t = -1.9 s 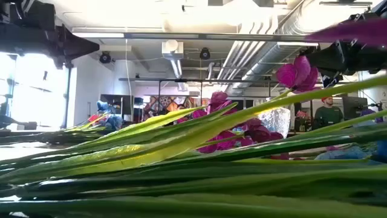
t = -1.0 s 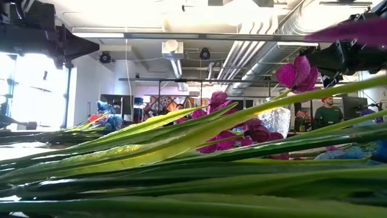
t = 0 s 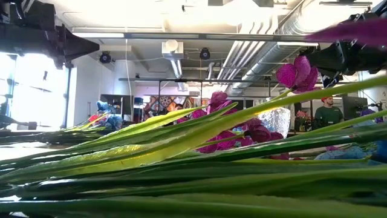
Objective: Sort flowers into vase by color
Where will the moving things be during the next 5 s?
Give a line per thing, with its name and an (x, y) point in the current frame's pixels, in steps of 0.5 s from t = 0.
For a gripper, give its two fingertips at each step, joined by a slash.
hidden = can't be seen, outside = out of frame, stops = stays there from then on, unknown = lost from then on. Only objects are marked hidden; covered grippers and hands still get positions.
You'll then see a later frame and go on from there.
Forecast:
blue flower bunch: (235, 130) (235, 130) (235, 130) (235, 130) (235, 130) (235, 130) (235, 130) (235, 130) (241, 117) (250, 68) (256, 20)
robot's left gripper: (101, 47)/(101, 47) (101, 46)/(101, 46) (102, 47)/(102, 47) (110, 41)/(110, 40) (143, 55)/(144, 53) (175, 83)/(176, 82) (199, 118)/(201, 119) (195, 144)/(197, 146) (201, 141)/(202, 141) (222, 75)/(222, 75) (235, 28)/(235, 28)
robot's right gripper: (299, 67)/(299, 67) (298, 68)/(298, 68) (296, 75)/(296, 75) (288, 73)/(288, 73) (286, 65)/(286, 65) (287, 73)/(288, 82) (289, 70)/(289, 80) (292, 72)/(291, 82) (292, 69)/(292, 79) (304, 20)/(297, 32) (289, 41)/(286, 54)

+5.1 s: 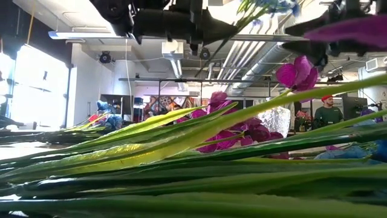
blue flower bunch: (257, 12) (253, 15) (247, 13) (250, 19) (249, 24) (265, 29) (267, 44) (265, 64) (262, 69) stops
robot's left gripper: (238, 30)/(238, 30) (246, 34)/(246, 33) (247, 32)/(247, 31) (245, 42)/(246, 39) (239, 65)/(241, 60) (241, 64)/(243, 60) (241, 64)/(243, 59) (237, 69)/(240, 64) (214, 73)/(217, 69) (190, 77)/(192, 75) (165, 103)/(167, 102)
robot's right gripper: (284, 36)/(281, 49) (245, 38)/(247, 50) (245, 25)/(246, 36) (241, 31)/(241, 31) (247, 39)/(247, 39) (265, 41)/(265, 41) (269, 59)/(269, 59) (270, 75)/(272, 75) (263, 55)/(273, 60) (276, 34)/(284, 42) (273, 29)/(278, 39)

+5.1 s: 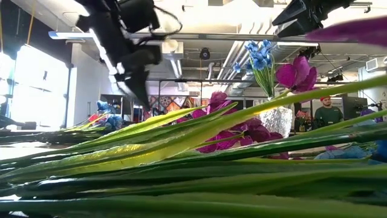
blue flower bunch: (97, 124) (97, 124) (96, 124) (93, 127) (108, 105) (125, 59) (121, 27) (115, 15) (111, 10) (113, 16) (111, 8)
red flower bunch: (91, 124) (91, 124) (91, 124) (91, 125) (100, 125) (114, 122) (113, 113) (113, 104) (123, 102) (122, 108) (119, 104)
robot's left gripper: (147, 110)/(149, 109) (86, 105)/(87, 105) (49, 131)/(49, 134) (51, 139)/(50, 140) (80, 107)/(80, 107) (101, 68)/(101, 68) (96, 27)/(96, 27) (106, 18)/(106, 18) (104, 14)/(104, 14) (95, 20)/(95, 20) outside
robot's right gripper: (273, 30)/(278, 40) (267, 43)/(275, 50) (271, 42)/(278, 50) (268, 46)/(277, 54) (268, 44)/(276, 53) (263, 59)/(272, 66) (258, 56)/(266, 65) (259, 57)/(267, 66) (260, 57)/(267, 68) (259, 54)/(266, 66) (262, 51)/(267, 64)

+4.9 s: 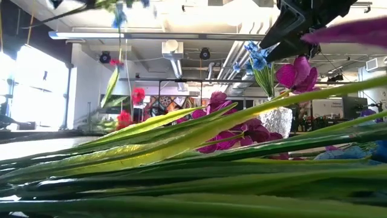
blue flower bunch: (109, 8) (121, 8) (121, 8) (127, 8) (128, 7) (126, 8) (123, 9) hidden hidden (119, 7) (143, 12)
red flower bunch: (116, 106) (131, 96) (131, 99) (130, 100) (129, 101) (128, 97) (125, 99) (124, 120) (124, 124) stops
robot's left gripper: (97, 2)/(97, 2) outside outside outside outside outside outside outside outside outside (142, 7)/(142, 7)
robot's right gripper: (261, 52)/(267, 65) (243, 35)/(247, 52) (191, 72)/(198, 75) (146, 96)/(154, 88) (149, 103)/(152, 100) (148, 110)/(148, 110) (154, 135)/(154, 135) (139, 141)/(139, 141) (132, 93)/(141, 95) (165, 35)/(169, 49) (174, 16)/(174, 34)

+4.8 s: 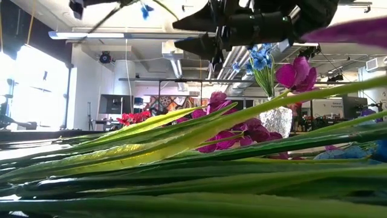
blue flower bunch: (130, 7) (163, 18) (169, 17) (175, 18) (189, 20) (225, 15) (269, 7) (279, 20) (277, 36) (276, 47) (274, 58)
robot's left gripper: outside (161, 18)/(161, 18) (174, 27)/(174, 27) (173, 29)/(173, 29) (170, 41)/(172, 36) (160, 67)/(163, 63) (157, 71)/(161, 67) stops
robot's right gripper: (174, 32)/(176, 49) (174, 10)/(174, 28) (174, 19)/(174, 32) (174, 33)/(174, 33) (191, 39)/(191, 39) (235, 19)/(235, 19) (276, 7)/(276, 7) (286, 28)/(286, 28) (274, 47)/(274, 47) (276, 58)/(276, 58) (273, 76)/(278, 76)

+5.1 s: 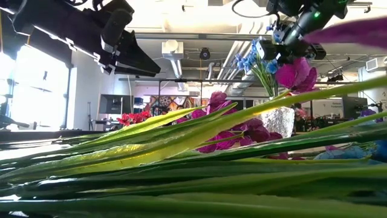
blue flower bunch: (274, 60) (275, 53) (274, 45) (276, 52) (277, 52) (277, 53) (278, 56) stops
robot's left gripper: (158, 73)/(161, 70) (154, 79)/(158, 75) (153, 80)/(157, 76) (154, 79)/(158, 75) (154, 79)/(158, 76) (154, 80)/(158, 76) (139, 73)/(142, 68) (152, 66)/(156, 60) (188, 21)/(190, 10) outside outside
robot's right gripper: (273, 76)/(278, 76) (270, 69)/(283, 70) (275, 58)/(292, 62) (274, 65)/(294, 66) (280, 58)/(295, 57) (286, 56)/(300, 61) (283, 35)/(294, 46) (291, 46)/(299, 51) (303, 47)/(315, 59) (306, 34)/(322, 55) (331, 27)/(328, 54)

